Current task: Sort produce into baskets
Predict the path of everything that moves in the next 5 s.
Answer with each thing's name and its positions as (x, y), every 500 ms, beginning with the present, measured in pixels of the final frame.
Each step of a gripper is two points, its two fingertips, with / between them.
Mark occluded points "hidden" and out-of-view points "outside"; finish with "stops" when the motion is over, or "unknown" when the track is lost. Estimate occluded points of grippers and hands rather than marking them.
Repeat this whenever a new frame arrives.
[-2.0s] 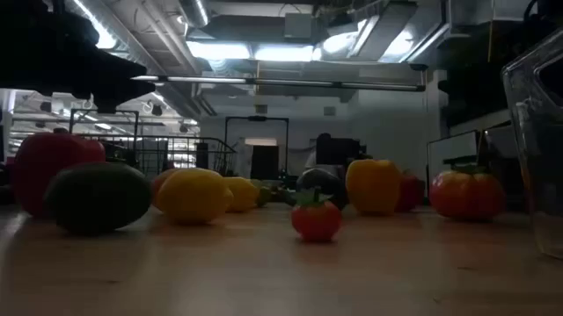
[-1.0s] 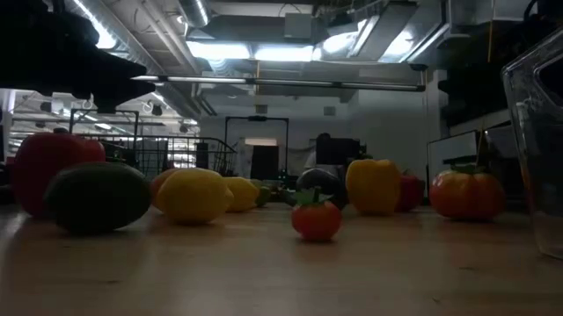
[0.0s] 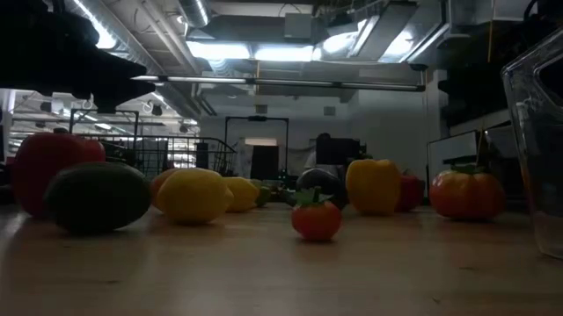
robot's left gripper: (155, 87)/(145, 72) (154, 90)/(146, 67) (155, 53)/(146, 25) (167, 50)/(165, 27) (97, 87)/(115, 62) (76, 98)/(100, 67) (58, 115)/(66, 73) (59, 143)/(51, 121) (66, 146)/(57, 128) (64, 174)/(55, 162) (63, 176)/(56, 167)

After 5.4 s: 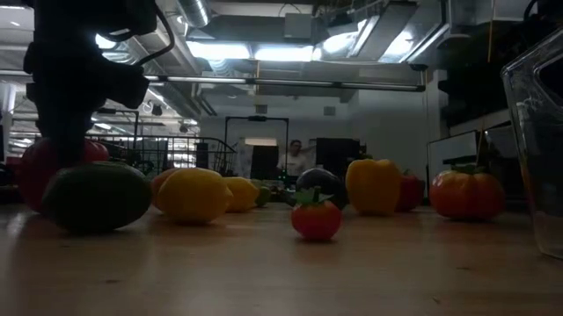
red apple: (63, 176) (120, 141) (177, 107) (209, 100) (203, 134) (198, 167) (198, 168) (203, 178) stops
robot's left gripper: (66, 175)/(69, 169) (84, 164)/(94, 154) (191, 101)/(214, 81) (201, 107)/(225, 95) (191, 150)/(217, 145) (184, 167)/(211, 166) (185, 168)/(212, 166) (186, 168)/(217, 165) (189, 158)/(220, 154) (206, 116)/(233, 100) (231, 81)/(250, 50)

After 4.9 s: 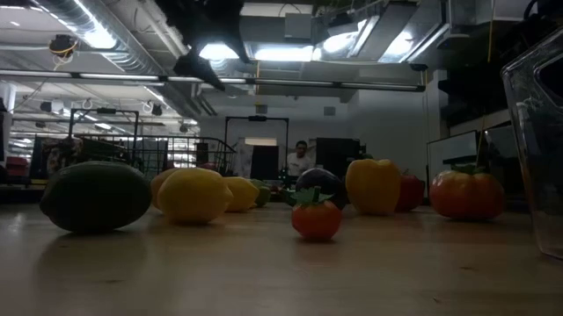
small yellowish pear: (246, 193) (246, 193) (246, 193) (246, 193) (246, 193) (246, 193) (246, 193) (246, 193) (246, 193) (256, 188) (266, 119)
robot's left gripper: (226, 88)/(248, 61) (239, 60)/(249, 17) (270, 77)/(286, 43) (259, 134)/(290, 123) (220, 155)/(261, 148) (216, 182)/(263, 179) (222, 201)/(265, 199) (231, 202)/(257, 201) (232, 201)/(256, 200) (242, 196)/(266, 194) (267, 124)/(288, 115)
robot's right gripper: (453, 75)/(442, 84) (453, 75)/(442, 84) (452, 76)/(442, 85) (452, 76)/(442, 85) (452, 76)/(442, 85) (452, 76)/(442, 85) (452, 76)/(442, 85) (452, 76)/(442, 85) (454, 73)/(440, 87) (451, 69)/(433, 100) (452, 69)/(432, 101)

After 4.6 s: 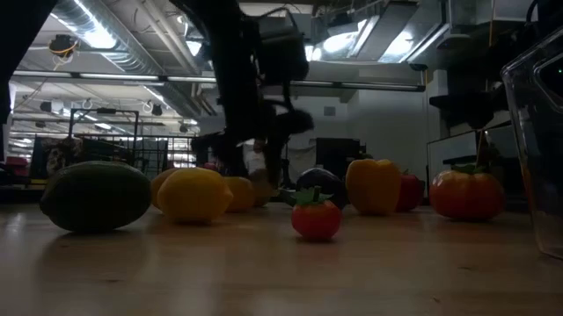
small yellowish pear: (260, 186) (267, 102) (228, 112) (197, 126) (201, 150) (199, 153) hidden hidden hidden hidden hidden
robot's left gripper: (252, 188)/(276, 185) (258, 111)/(278, 102) (198, 105)/(216, 104) (190, 134)/(205, 137) (195, 152)/(211, 154) (192, 154)/(207, 155) (197, 154)/(214, 155) (196, 154)/(216, 154) (207, 134)/(227, 132) (256, 68)/(274, 55) (291, 61)/(307, 38)

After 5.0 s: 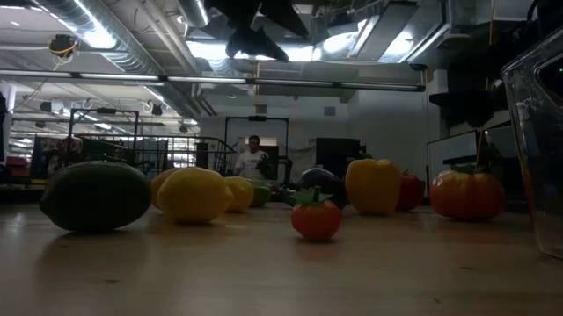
large orange-red tomato: (467, 194) (467, 194) (467, 194) (467, 194) (467, 194) (464, 189) (457, 176) (449, 163) (447, 103) (501, 18) hidden
robot's right gripper: (452, 65)/(432, 97) (455, 67)/(433, 101) (447, 50)/(433, 87) (443, 80)/(438, 112) (468, 134)/(455, 157) (480, 183)/(465, 194) (469, 195)/(457, 204) (467, 179)/(453, 195) (449, 80)/(425, 124) outside/(522, 32) outside

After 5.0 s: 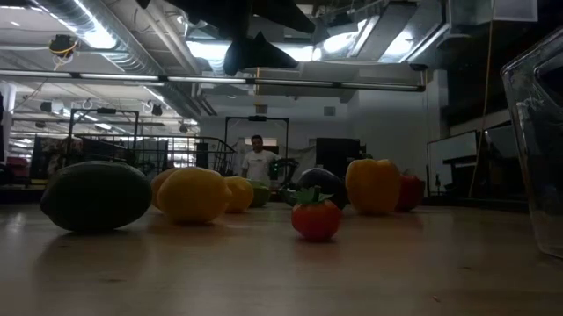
robot's left gripper: (299, 64)/(314, 32) (298, 66)/(312, 34) (298, 66)/(313, 34) (298, 66)/(313, 34) (298, 66)/(313, 34) (298, 66)/(313, 34) (298, 66)/(312, 34) (289, 79)/(303, 51) (284, 86)/(298, 59) stops
robot's right gripper: outside outside outside outside outside outside/(478, 23) (395, 71)/(411, 95) (384, 137)/(402, 152) (388, 176)/(409, 187) (392, 190)/(413, 198) (393, 190)/(414, 198)

